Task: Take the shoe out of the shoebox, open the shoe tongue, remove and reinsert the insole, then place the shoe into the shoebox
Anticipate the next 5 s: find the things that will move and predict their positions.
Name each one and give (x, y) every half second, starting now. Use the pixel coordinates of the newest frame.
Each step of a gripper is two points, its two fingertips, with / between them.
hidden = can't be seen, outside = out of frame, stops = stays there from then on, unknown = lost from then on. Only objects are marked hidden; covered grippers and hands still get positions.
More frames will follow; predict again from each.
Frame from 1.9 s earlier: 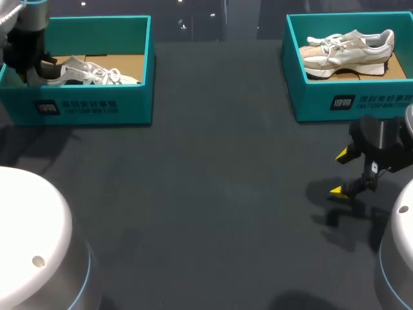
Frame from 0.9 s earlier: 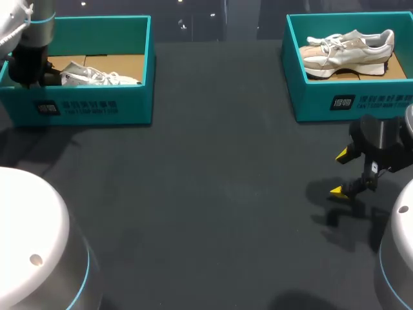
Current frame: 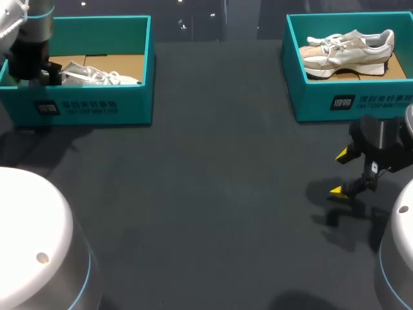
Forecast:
robot's left gripper: (48, 90)/(20, 83) (48, 69)/(15, 63) (24, 42)/outside (13, 33)/outside stops
robot's right gripper: (333, 195)/(338, 166) (333, 195)/(338, 166) (333, 195)/(338, 166) (333, 195)/(338, 166) (328, 157)/(343, 132) (329, 124)/(356, 104) (340, 90)/(373, 74) (339, 52)/(373, 40) (340, 47)/(375, 36) (347, 29)/(380, 18) (360, 24)/(392, 15)

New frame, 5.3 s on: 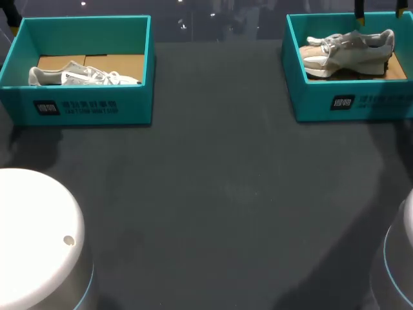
beige and white sneaker: (347, 55) (347, 55) (347, 55) (347, 55) (347, 55) (347, 55) (347, 55) (346, 54) (347, 52) (351, 47) (353, 40)
robot's right gripper: (364, 26)/(395, 19) (370, 33)/(398, 28) (375, 38)/(400, 35) (378, 44)/(401, 41) (377, 48)/(399, 46) (376, 52)/(398, 50) (377, 57)/(397, 56) (384, 57)/(390, 57) (388, 55)/(394, 55) (393, 50)/(399, 49) (397, 40)/(402, 40)

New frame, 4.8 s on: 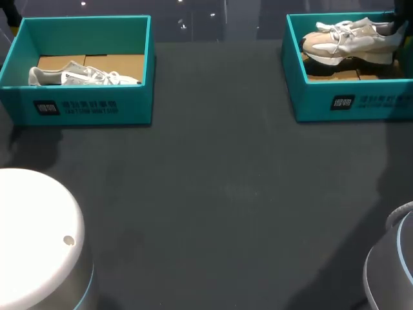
beige and white sneaker: (353, 43) (353, 36) (353, 35) (367, 18) (374, 3) (375, 0) (355, 7) (336, 42) (315, 84) (293, 135) (272, 167)
robot's right gripper: (397, 45)/(402, 44) (398, 36)/(404, 35) (399, 34)/(405, 34) outside outside outside outside (397, 34)/(405, 32) (384, 78)/(393, 77) (360, 124)/(369, 123) (343, 156)/(351, 155)

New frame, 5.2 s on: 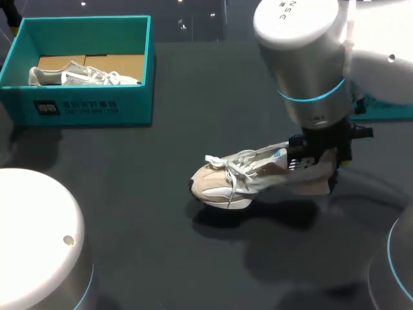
beige and white sneaker: (264, 176) (243, 182) (229, 192) (225, 196) stops
robot's right gripper: (332, 166)/(340, 165) (308, 176)/(316, 176) (293, 186)/(300, 185) (285, 190)/(292, 190) (284, 195)/(291, 194) (284, 196)/(291, 196) (282, 201)/(292, 201) (265, 196)/(299, 196) (271, 176)/(308, 168) (297, 159)/(328, 144) (319, 156)/(338, 141)

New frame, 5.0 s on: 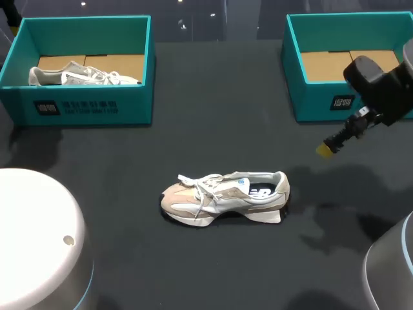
robot's right gripper: (319, 156)/(338, 141) (338, 155)/(348, 135) (338, 158)/(349, 136) (351, 164)/(354, 135) (348, 171)/(351, 139) (345, 184)/(346, 151) (342, 191)/(342, 159) (339, 203)/(339, 173) (336, 207)/(336, 178) (318, 212)/(320, 183) (299, 214)/(301, 185)

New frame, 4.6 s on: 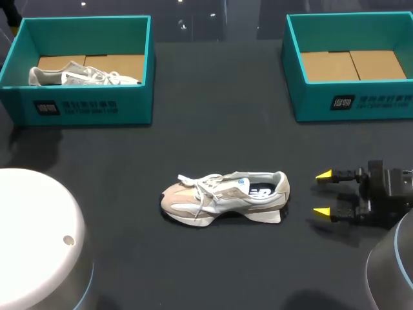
robot's left gripper: (13, 33)/outside (13, 33)/outside (13, 33)/outside (13, 33)/outside (13, 33)/outside (13, 33)/outside (13, 33)/outside (13, 33)/outside (13, 33)/outside (15, 33)/outside (48, 44)/(7, 52)
robot's right gripper: (314, 213)/(316, 184) (296, 214)/(299, 185) (286, 217)/(288, 187) (277, 217)/(277, 187) (271, 217)/(270, 187) (265, 215)/(264, 185) (262, 217)/(260, 187) (260, 214)/(258, 187) stops

